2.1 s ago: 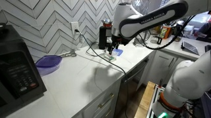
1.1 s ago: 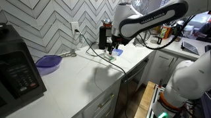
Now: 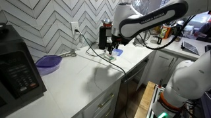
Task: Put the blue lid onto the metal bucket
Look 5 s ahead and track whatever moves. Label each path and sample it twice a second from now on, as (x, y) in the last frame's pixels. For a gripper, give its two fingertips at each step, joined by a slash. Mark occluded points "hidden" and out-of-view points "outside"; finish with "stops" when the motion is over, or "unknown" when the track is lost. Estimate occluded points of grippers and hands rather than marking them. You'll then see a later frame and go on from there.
gripper: (116, 49)/(110, 54) (116, 49)/(110, 54) (116, 49)/(110, 54) (116, 49)/(110, 54) (116, 49)/(110, 54) (116, 49)/(110, 54) (116, 49)/(110, 54) (116, 49)/(110, 54) (116, 49)/(110, 54) (124, 45)/(117, 48) (127, 48)/(122, 50)

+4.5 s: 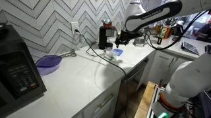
gripper: (125, 45)/(117, 48) (127, 48)/(122, 50) (127, 47)/(122, 49) (132, 46)/(127, 47) (132, 44)/(127, 45) (130, 46)/(125, 46) (124, 48)/(122, 48) (124, 51)/(123, 51) (125, 49)/(123, 49) (124, 49)/(122, 49) (123, 50)/(122, 50)

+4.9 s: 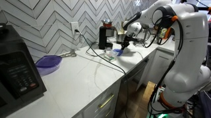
blue plastic lid: (117, 52) (117, 52) (116, 52) (123, 50) (129, 48) (129, 41) (125, 38) (124, 36) (127, 32) (130, 26) (131, 20)
gripper: (123, 50)/(122, 50) (123, 51)/(122, 51) (122, 50)/(122, 50) (123, 48)/(123, 48) (133, 41)/(133, 41) (135, 36)/(135, 36) (130, 32)/(130, 32) (129, 31)/(129, 31) (133, 27)/(133, 27) (137, 21)/(137, 21) (137, 15)/(137, 15)

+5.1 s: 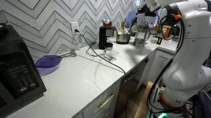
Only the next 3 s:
blue plastic lid: (131, 19) (129, 19) (128, 26) (125, 28) (123, 29) (122, 30) (121, 31)
gripper: (136, 14)/(136, 14) (134, 13)/(134, 14) (132, 19)/(132, 19) (128, 21)/(128, 21) (124, 22)/(124, 22) (124, 25)/(124, 25) (130, 20)/(127, 20)

